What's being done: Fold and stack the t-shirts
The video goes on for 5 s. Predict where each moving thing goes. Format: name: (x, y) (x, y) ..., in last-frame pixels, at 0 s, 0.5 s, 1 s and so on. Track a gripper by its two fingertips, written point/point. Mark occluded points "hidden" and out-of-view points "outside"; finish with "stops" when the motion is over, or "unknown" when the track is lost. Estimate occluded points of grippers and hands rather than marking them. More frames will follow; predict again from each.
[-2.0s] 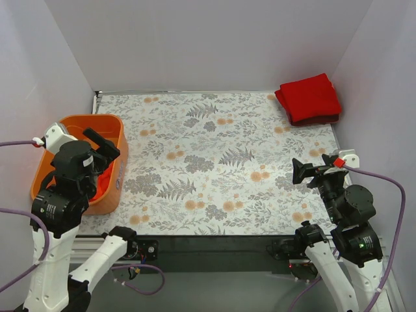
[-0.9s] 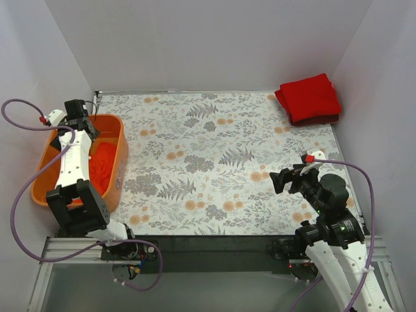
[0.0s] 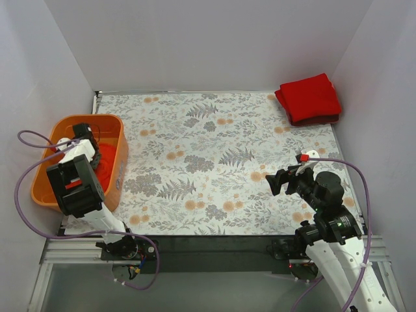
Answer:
orange t-shirt: (90, 173) (89, 173) (133, 157) (190, 140) (248, 122) (237, 139) (222, 158) (218, 163) (218, 163) (217, 164) (212, 169)
robot's left gripper: (89, 173)/(93, 166) (85, 163)/(86, 162) (82, 94)/(84, 92) (144, 31)/(147, 30) (230, 85)/(232, 84) (155, 162)/(168, 152) (174, 181)/(190, 175) (158, 174)/(174, 168) (150, 169)/(166, 165) (148, 168)/(164, 164) (135, 166)/(149, 158)
robot's right gripper: (266, 175)/(287, 167) (266, 175)/(286, 167) (266, 175)/(287, 167) (270, 167)/(291, 159) (278, 163)/(301, 156) (264, 168)/(284, 161) (241, 185)/(253, 182) (218, 164)/(226, 161) (210, 159)/(216, 158) (198, 165)/(198, 165) (171, 199)/(175, 194)

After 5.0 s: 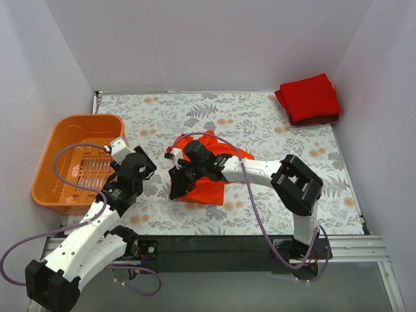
robot's left gripper: (135, 166)/(149, 158) (156, 178)/(172, 172) (172, 187)/(191, 188) (162, 187)/(178, 188) (152, 186)/(161, 183) (151, 186)/(167, 179) (168, 179)/(186, 179) (170, 170)/(177, 170) (154, 160)/(164, 158) (164, 186)/(173, 182) (167, 187)/(172, 185)
robot's right gripper: (170, 197)/(173, 194) (220, 164)/(228, 160) (243, 166)/(252, 164) (247, 162)/(255, 161) (254, 157)/(263, 157) (257, 157)/(266, 157) (243, 159)/(251, 157) (241, 166)/(250, 165) (242, 166)/(251, 164) (220, 178)/(226, 174) (207, 210)/(209, 209)

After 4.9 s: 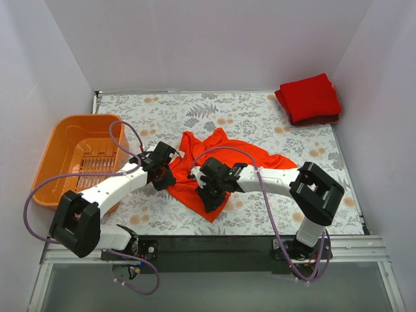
robot's left gripper: (165, 187)/(171, 184) (156, 189)/(164, 184) (161, 195)/(172, 188) (165, 195)/(172, 191) (165, 197)/(173, 192) (168, 195)/(171, 193) (160, 191)/(162, 190) (159, 192)/(160, 191) (157, 189)/(158, 189) (155, 189)/(157, 188) (153, 188)/(155, 187)
robot's right gripper: (206, 211)/(208, 209) (197, 228)/(198, 226) (211, 202)/(218, 194) (238, 186)/(249, 181) (239, 187)/(250, 182) (240, 187)/(251, 182) (255, 178)/(267, 175) (246, 180)/(257, 174) (235, 178)/(243, 172) (242, 173)/(243, 173) (283, 139)/(285, 138)

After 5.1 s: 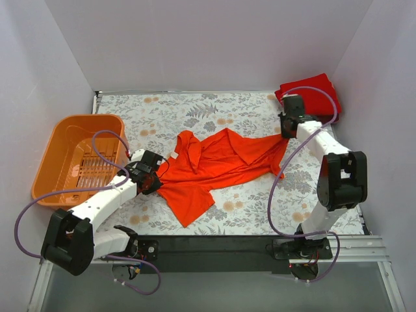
orange t-shirt: (216, 168) (215, 168) (214, 168) (214, 168) (215, 168) (215, 168) (215, 168) (215, 168) (215, 168) (216, 164) (219, 157)
robot's left gripper: (153, 188)/(155, 187) (152, 186)/(154, 186) (152, 186)/(154, 185) (150, 185)/(152, 184) (148, 182)/(150, 181) (149, 181)/(151, 180) (150, 181)/(151, 180) (150, 181)/(151, 180) (150, 182)/(151, 181) (152, 171)/(153, 170) (143, 167)/(151, 163)
robot's right gripper: (287, 136)/(291, 135) (275, 152)/(285, 153) (272, 171)/(283, 171) (287, 172)/(288, 172) (310, 160)/(316, 162) (290, 178)/(299, 181) (291, 176)/(299, 179) (291, 175)/(296, 177) (294, 176)/(294, 176) (300, 170)/(300, 170) (301, 166)/(301, 166)

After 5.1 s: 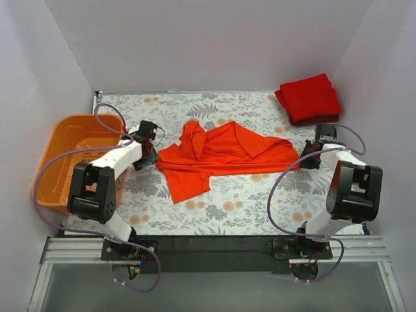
orange t-shirt: (219, 156) (219, 156) (219, 156) (219, 156) (219, 154) (222, 132) (192, 124) (206, 155) (217, 186) (217, 182) (216, 179)
robot's left gripper: (141, 168)/(151, 163) (155, 178)/(169, 171) (165, 194)/(175, 190) (169, 195)/(173, 194) (166, 192)/(167, 192) (139, 103)/(141, 102) (54, 87)/(56, 85) (108, 56)/(110, 55) (164, 127)/(166, 127) (166, 124)/(167, 124) (162, 111)/(163, 110)
robot's right gripper: (301, 166)/(301, 166) (293, 168)/(293, 168) (291, 169)/(291, 169) (291, 169)/(291, 169) (291, 169)/(291, 169) (303, 125)/(303, 125) (346, 100)/(346, 100) (330, 100)/(330, 100) (292, 143)/(292, 143) (290, 135)/(290, 135) (291, 131)/(291, 131)

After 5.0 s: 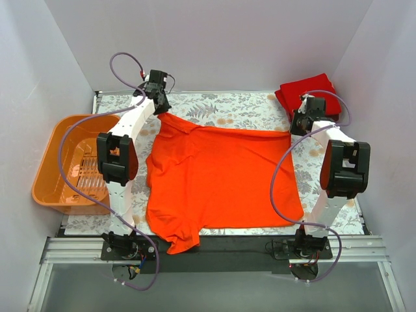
robot's left gripper: (162, 112)/(163, 112) (167, 115)/(168, 115) (171, 108)/(172, 108) (173, 109)/(174, 109) (170, 118)/(171, 117) (163, 132)/(165, 131) (166, 151)/(167, 151) (166, 157)/(167, 156) (168, 157)/(169, 156) (175, 156)/(176, 155) (186, 163)/(187, 162)
robot's right gripper: (291, 131)/(291, 131) (289, 132)/(289, 132) (294, 128)/(294, 128) (295, 128)/(295, 128) (296, 130)/(296, 130) (297, 144)/(297, 144) (301, 148)/(301, 148) (299, 158)/(299, 158) (299, 162)/(299, 162) (298, 162)/(302, 163) (291, 154)/(303, 157)

